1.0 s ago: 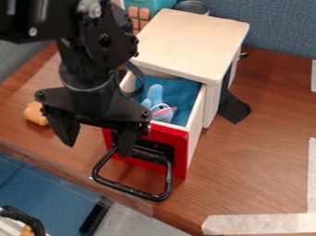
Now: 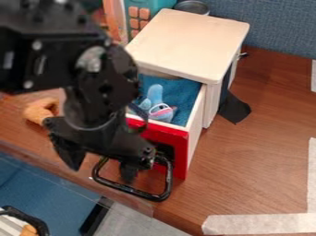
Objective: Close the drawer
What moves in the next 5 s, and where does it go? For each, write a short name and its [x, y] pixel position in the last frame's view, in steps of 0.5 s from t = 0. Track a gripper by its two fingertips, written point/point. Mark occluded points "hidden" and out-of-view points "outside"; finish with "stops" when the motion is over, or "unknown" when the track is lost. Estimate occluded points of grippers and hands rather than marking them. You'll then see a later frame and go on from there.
red-front drawer: [153, 127] [153, 127] [153, 127] [153, 127] [154, 125] [155, 123] [161, 112] [165, 106] [168, 101] [170, 97] [173, 94]
blue plush toy: [152, 105] [152, 105] [152, 105] [152, 105] [153, 103] [154, 101] [160, 89] [166, 80] hidden hidden hidden
black robot gripper: [76, 170]/[127, 183] [80, 196]/[129, 212] [83, 209]/[130, 227] [83, 214]/[128, 232] [86, 210]/[129, 227] [91, 204]/[132, 220] [101, 188]/[143, 202] [107, 177]/[147, 189] [110, 168]/[149, 178] [112, 158]/[151, 168] [115, 148]/[153, 157]

